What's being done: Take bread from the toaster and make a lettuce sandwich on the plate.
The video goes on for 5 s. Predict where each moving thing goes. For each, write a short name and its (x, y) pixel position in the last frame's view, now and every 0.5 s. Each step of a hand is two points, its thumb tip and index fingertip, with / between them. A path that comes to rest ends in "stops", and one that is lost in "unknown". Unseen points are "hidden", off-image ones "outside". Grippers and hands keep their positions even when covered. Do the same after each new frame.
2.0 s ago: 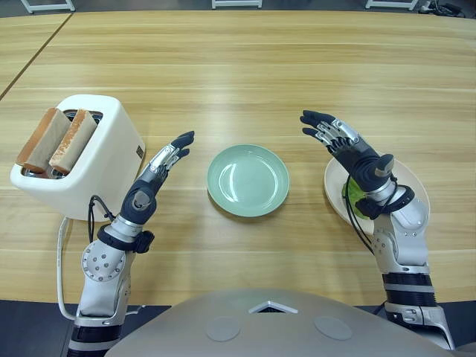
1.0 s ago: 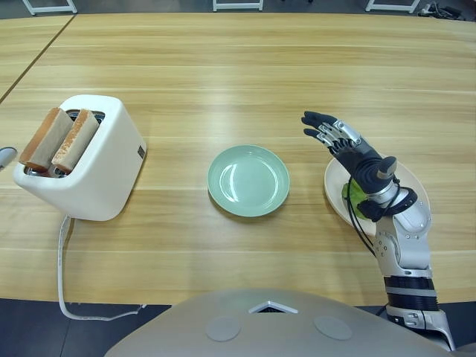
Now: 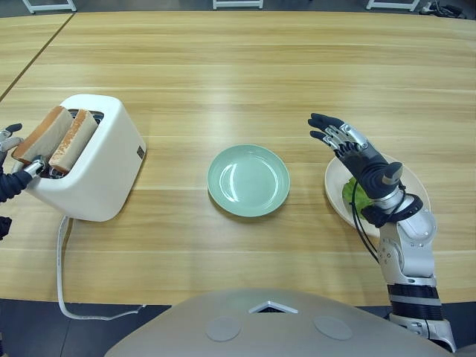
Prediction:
bread slice: (43, 138) (122, 135) (200, 132) (242, 155) (244, 173) (242, 177) stops
green lettuce leaf: (376, 199) (376, 199) (376, 199) (376, 199) (376, 199) (375, 196) (372, 189) (368, 183) (262, 152) (246, 173) (246, 177)
left robot hand: (41, 158)/(24, 141) (117, 144)/(106, 127) (194, 130)/(187, 113) (246, 163)/(249, 145) (258, 194)/(256, 159) (255, 201)/(247, 148) (229, 191)/(231, 141) (204, 180)/(214, 133) (190, 175)/(204, 129) (193, 181)/(206, 135) (194, 181)/(208, 135)
right robot hand: (399, 165)/(311, 115) (384, 160)/(302, 113) (369, 155)/(293, 111) (361, 150)/(287, 109) (363, 160)/(306, 116) (372, 177)/(344, 135) (377, 181)/(357, 154) (382, 185)/(370, 173) (275, 151)/(263, 137) (253, 173)/(239, 163) (250, 185)/(231, 158)

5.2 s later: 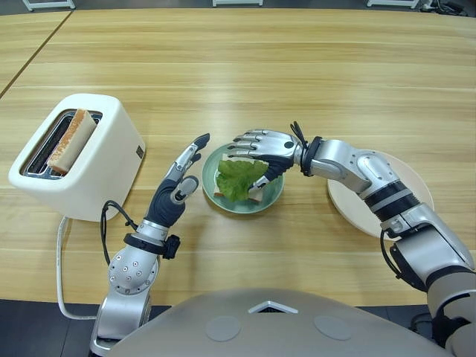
bread slice: (72, 142) (72, 142) (72, 142) (69, 141) (74, 142) (70, 141) (115, 122) (209, 128) (247, 155) (249, 168) (247, 171)
left robot hand: (194, 181)/(209, 135) (170, 155)/(144, 87) (94, 165)/(51, 137) (64, 152)/(52, 138) (70, 154)/(59, 140) (71, 154)/(58, 139) (111, 126)/(102, 109) (200, 127)/(200, 110) (240, 162)/(246, 146) (250, 199)/(260, 160) (235, 221)/(238, 174)
right robot hand: (249, 190)/(228, 155) (283, 160)/(262, 106) (295, 184)/(269, 123) (292, 187)/(268, 129) (291, 189)/(267, 131) (290, 190)/(266, 132) (290, 186)/(268, 129) (289, 178)/(269, 120) (287, 175)/(267, 118) (284, 177)/(264, 121) (289, 199)/(268, 154)

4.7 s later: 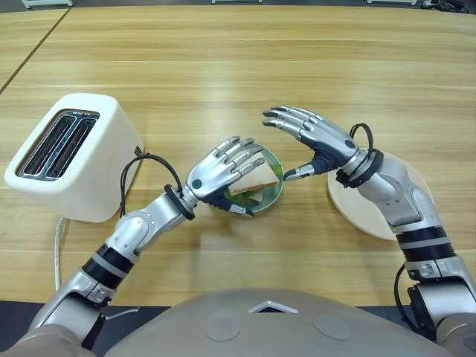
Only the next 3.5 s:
bread slice: (239, 178) (239, 178) (240, 175) (241, 172) (234, 142) stops
bread slice: (248, 171) (247, 171) (248, 168) (249, 165) (241, 133) stops
green lettuce leaf: (246, 181) (246, 181) (247, 178) (248, 176) (240, 142) stops
green plate: (243, 178) (243, 178) (244, 174) (244, 171) (237, 140) stops
left robot hand: (253, 215)/(264, 161) (223, 225)/(221, 184) (222, 222)/(223, 196) (222, 219)/(225, 208) (221, 181)/(223, 170) (214, 185)/(214, 164) (145, 181)/(187, 133) (146, 184)/(190, 135)
right robot hand: (283, 178)/(263, 123) (292, 213)/(272, 174) (282, 221)/(267, 195) (271, 228)/(261, 216) (255, 185)/(248, 172) (305, 170)/(273, 127) (354, 155)/(288, 112) (358, 153)/(289, 112)

